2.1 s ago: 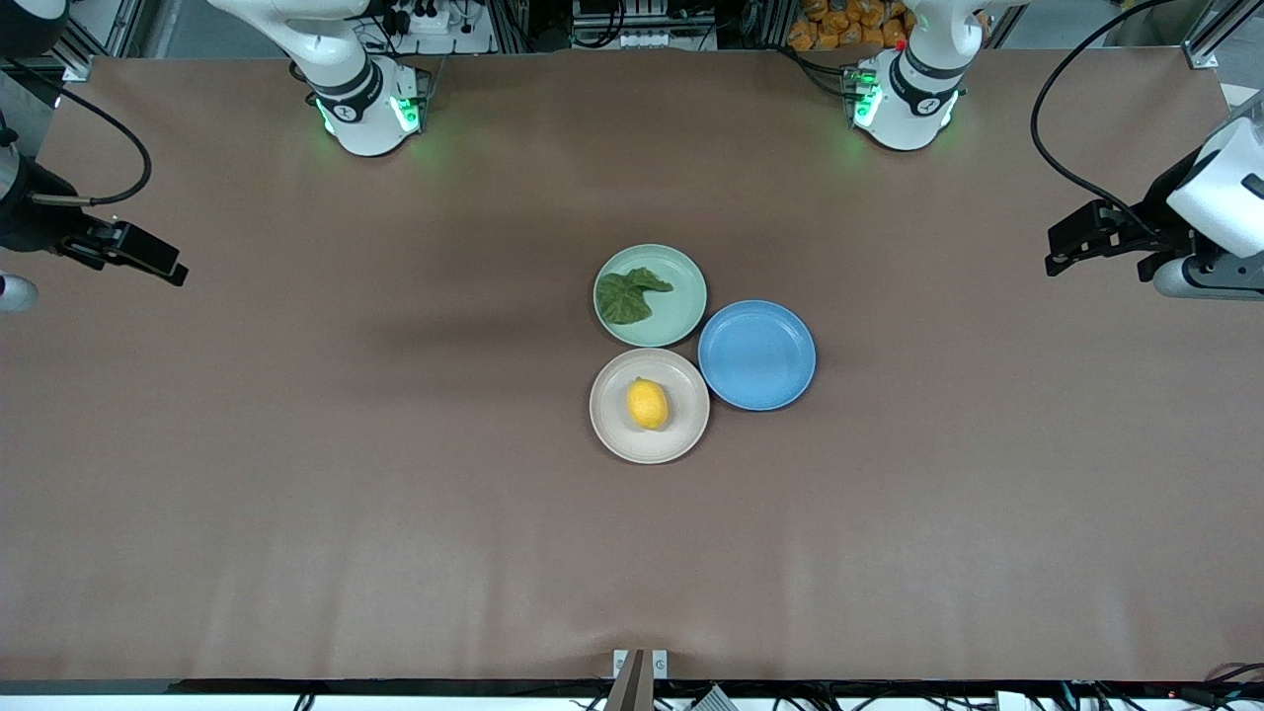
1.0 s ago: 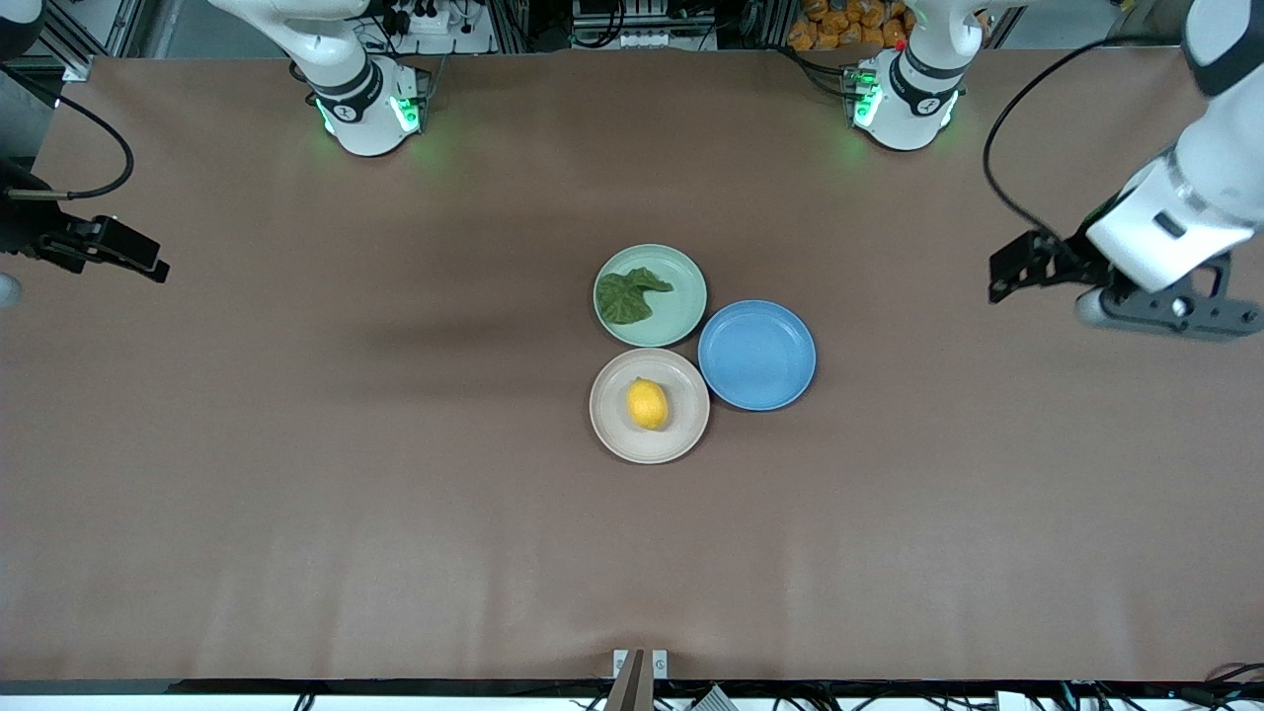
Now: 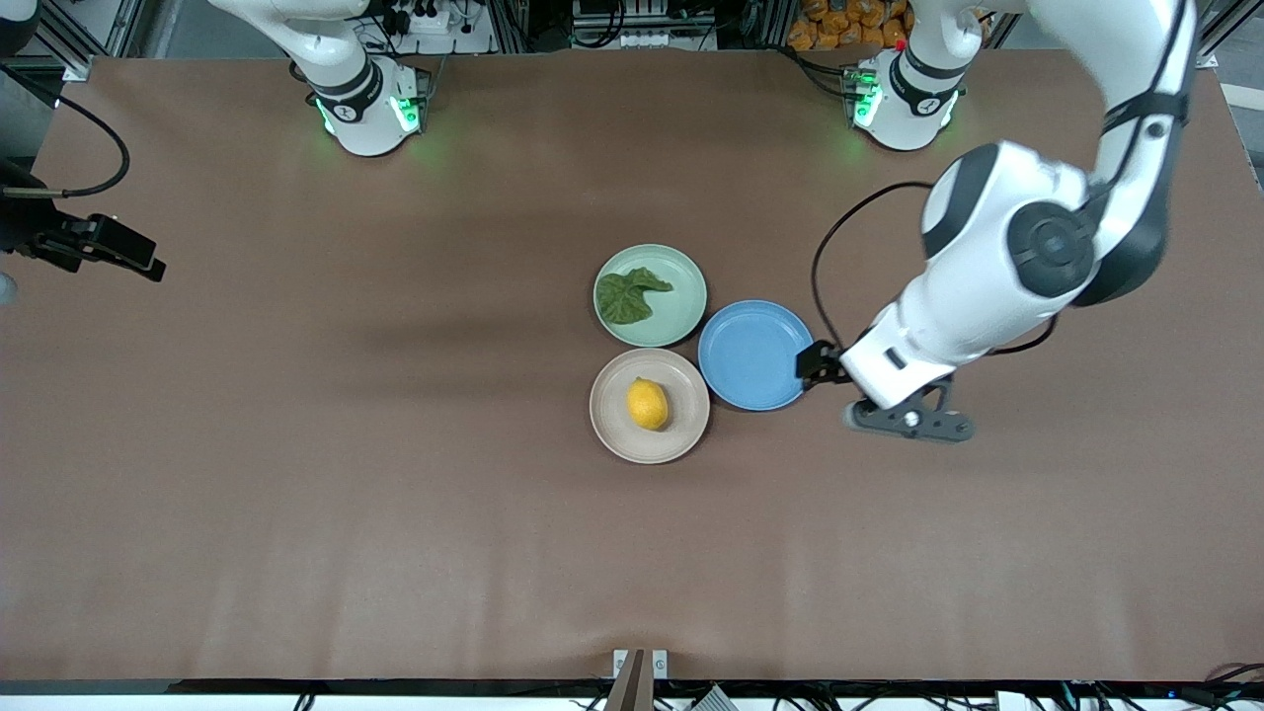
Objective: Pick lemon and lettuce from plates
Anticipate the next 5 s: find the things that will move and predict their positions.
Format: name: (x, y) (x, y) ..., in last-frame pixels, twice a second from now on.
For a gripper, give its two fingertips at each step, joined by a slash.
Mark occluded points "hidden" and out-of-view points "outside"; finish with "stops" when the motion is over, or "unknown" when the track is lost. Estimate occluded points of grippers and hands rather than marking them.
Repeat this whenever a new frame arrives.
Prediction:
yellow lemon: (648, 405) (648, 405) (648, 405) (648, 405) (648, 405) (648, 405) (648, 405) (648, 405) (737, 401) (794, 386) (854, 379)
robot's left gripper: (805, 384)/(872, 394) (742, 403)/(803, 413) (692, 410)/(749, 413) (643, 394)/(697, 391) (634, 406)/(686, 400) (626, 403)/(678, 397) (625, 406)/(672, 400) (628, 412)/(665, 407) (676, 415)/(717, 405) (772, 400)/(817, 393) (850, 398)/(894, 391)
robot's right gripper: (83, 265)/(160, 274) (85, 265)/(161, 274) (89, 265)/(165, 273) (153, 268)/(223, 283) (277, 303)/(340, 326) (384, 317)/(436, 347) (440, 305)/(488, 339) (463, 300)/(510, 334) (471, 296)/(517, 331) (533, 299)/(574, 333) (576, 292)/(615, 324)

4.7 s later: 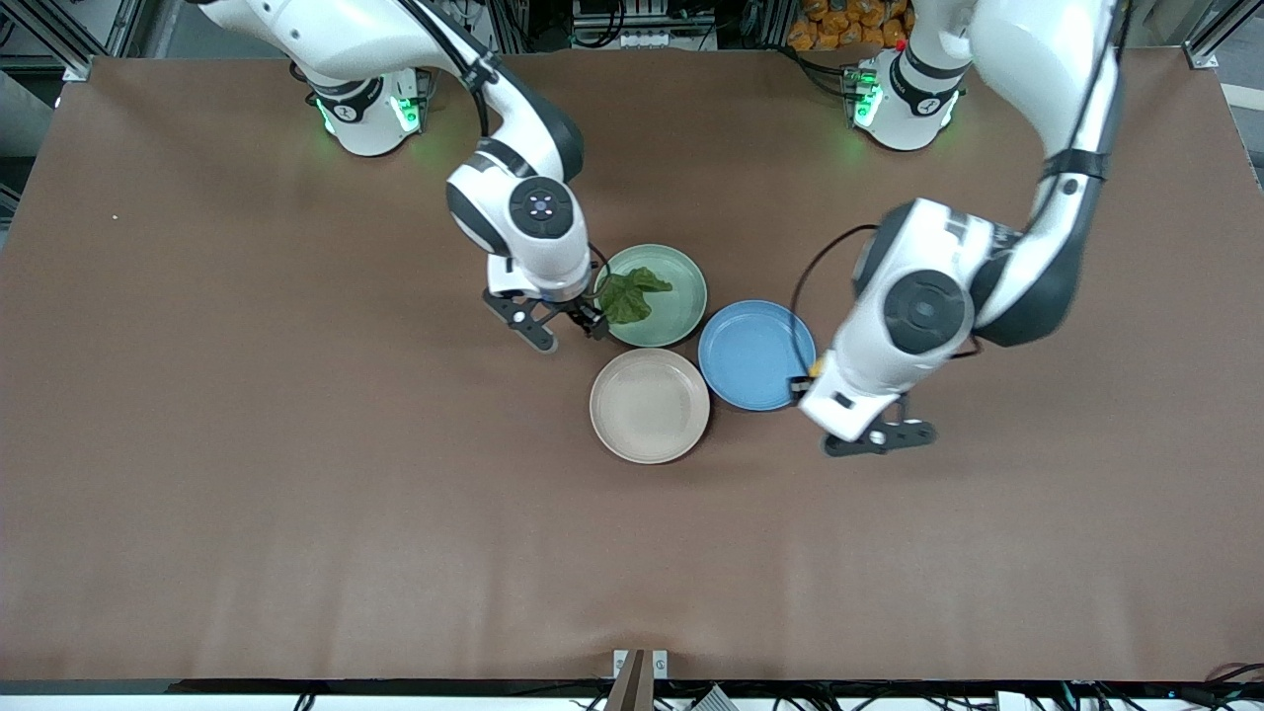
yellow lemon: (829, 377) (869, 380) (905, 385) (914, 403) (918, 412) (925, 415) (936, 419) (952, 421) stops
green lettuce leaf: (630, 296) (630, 296) (630, 296) (630, 296) (630, 296) (631, 297) (603, 302) (539, 313) (435, 331) (343, 327) (277, 326)
robot's left gripper: (809, 401)/(854, 395) (861, 394)/(904, 388) (887, 401)/(927, 393) (907, 419)/(944, 409) (900, 428)/(935, 419) (905, 430)/(940, 420) (923, 433)/(959, 423) (923, 445)/(973, 430) (948, 471)/(1001, 455) (982, 486)/(1038, 469) (1040, 445)/(1109, 426)
robot's right gripper: (550, 297)/(590, 331) (587, 289)/(625, 321) (603, 281)/(641, 311) (606, 284)/(643, 314) (615, 291)/(638, 309) (626, 304)/(627, 305) (617, 312)/(618, 313) (534, 320)/(536, 321) (423, 339)/(425, 339) (314, 330)/(316, 331) (269, 337)/(271, 337)

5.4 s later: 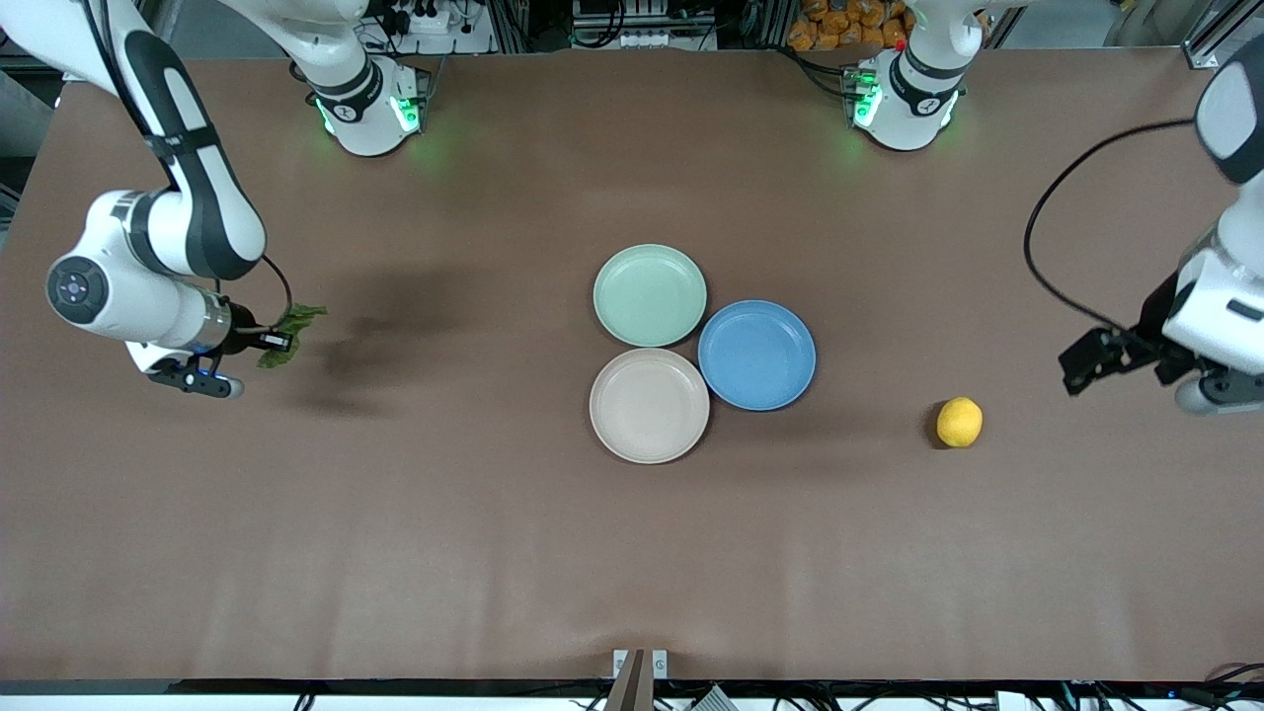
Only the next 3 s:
green lettuce leaf: (284, 334) (307, 350) (314, 356) (312, 357) (305, 355) stops
robot's left gripper: (1072, 389)/(1155, 378) (1077, 321)/(1164, 311) (1071, 304)/(1158, 296) (1049, 296)/(1132, 291) stops
robot's right gripper: (284, 344)/(285, 344) (306, 357)/(307, 357) (291, 357)/(320, 363) (248, 352)/(300, 362) (196, 339)/(253, 351) (113, 320)/(181, 334) (25, 257)/(103, 274)

